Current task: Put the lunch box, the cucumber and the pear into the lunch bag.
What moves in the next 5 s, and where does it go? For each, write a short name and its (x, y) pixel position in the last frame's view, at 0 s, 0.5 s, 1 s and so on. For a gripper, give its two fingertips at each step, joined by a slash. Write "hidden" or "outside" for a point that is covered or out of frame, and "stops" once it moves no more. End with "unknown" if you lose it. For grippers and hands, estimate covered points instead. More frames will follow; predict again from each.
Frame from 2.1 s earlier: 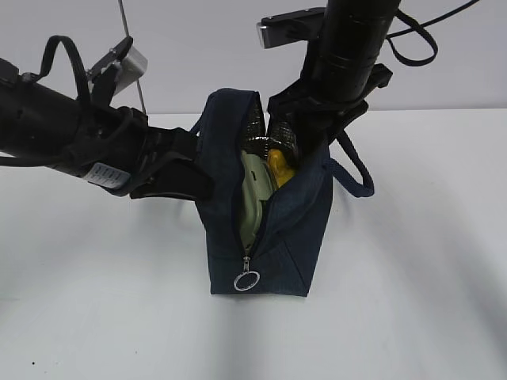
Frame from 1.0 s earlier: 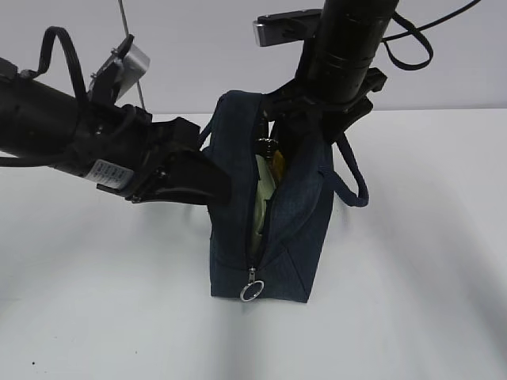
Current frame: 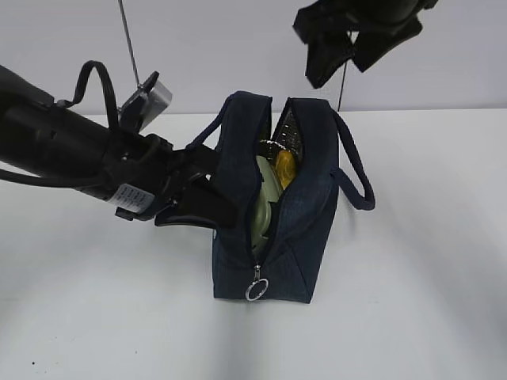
robot's right gripper: (319, 78)/(358, 64) (411, 126)/(453, 111) (388, 255)/(425, 247) (306, 242)/(331, 242) (342, 230)/(359, 231) (338, 280)/(347, 275) (334, 269)/(340, 256) (325, 256)/(331, 242) (303, 314)/(306, 285) (294, 310)/(298, 281) (279, 315)/(285, 290)

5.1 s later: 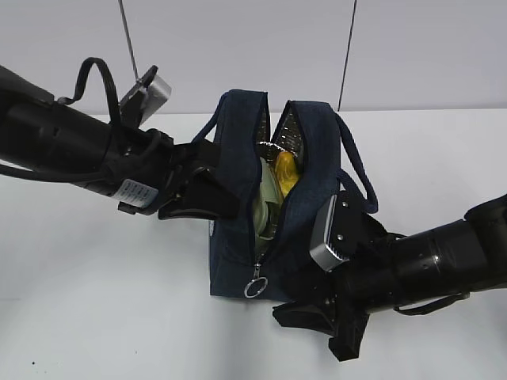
robot's right gripper: (278, 316)/(284, 290) (271, 298)/(277, 273) (265, 303)/(271, 279) (259, 298)/(265, 274) (256, 295)/(263, 266) (235, 313)/(243, 283) (236, 313)/(242, 290) (247, 297)/(253, 281) (247, 296)/(252, 283) (250, 291)/(253, 282) (261, 286)/(261, 286)

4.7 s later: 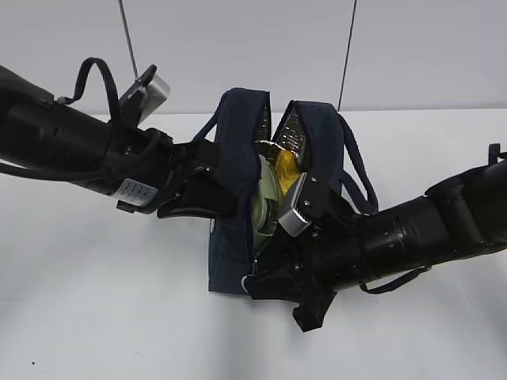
navy lunch bag: (274, 197) (274, 197) (273, 197) (271, 198) (271, 203) (269, 210) (270, 211) (270, 212) stops
robot's left gripper: (236, 209)/(236, 209) (236, 209)/(236, 209) (235, 212)/(241, 210) (229, 220)/(250, 213) (231, 220)/(252, 212) (228, 226)/(239, 224) (230, 229)/(240, 227) (229, 233)/(247, 232) (242, 239)/(242, 239) (233, 254)/(233, 254) (232, 256)/(232, 256)
robot's right gripper: (252, 285)/(252, 284) (266, 286)/(266, 285) (270, 260)/(270, 259) (273, 246)/(274, 245) (275, 236)/(275, 236) (270, 222)/(270, 221) (266, 199)/(267, 199) (266, 182)/(266, 182) (271, 157)/(271, 157) (265, 118)/(266, 118) (266, 99)/(266, 99)

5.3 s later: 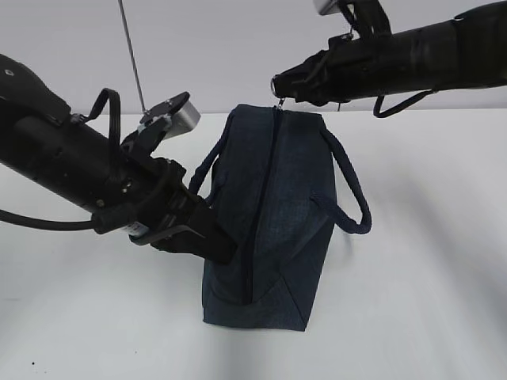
navy lunch bag: (270, 216) (270, 216) (270, 216) (270, 216) (270, 216) (267, 217) (263, 216) (258, 210) (255, 198) (260, 192) (261, 202)
robot's left gripper: (232, 256)/(232, 256) (231, 257)/(233, 258) (196, 186)/(215, 190) (214, 95)/(234, 92) (234, 118)/(253, 115) (242, 127)/(244, 127) (242, 126)/(244, 126) (238, 113)/(240, 113) (258, 92)/(259, 91) (262, 87)/(264, 87) (269, 117)/(271, 116)
robot's right gripper: (283, 84)/(283, 84) (290, 101)/(290, 101) (287, 98)/(287, 98) (285, 95)/(285, 95) (284, 95)/(284, 95) (284, 95)/(284, 95) (287, 79)/(287, 79) (284, 83)/(284, 83) (292, 110)/(292, 110) (305, 110)/(305, 110) (306, 112)/(315, 118)

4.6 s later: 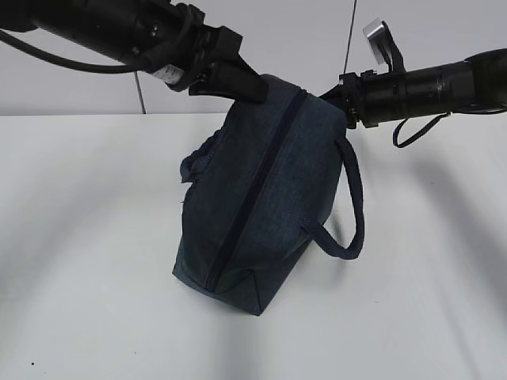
navy lunch bag: (261, 193) (261, 205) (255, 204) stops
robot's left gripper: (264, 92)/(265, 91) (265, 116)/(271, 114) (243, 92)/(261, 90) (169, 76)/(190, 83) (67, 82)/(95, 92) (36, 83)/(66, 92) outside outside outside stops
robot's right gripper: (305, 111)/(305, 111) (312, 112)/(323, 115) (358, 101)/(372, 96) (419, 84)/(441, 79) (469, 95)/(497, 93) outside outside outside stops

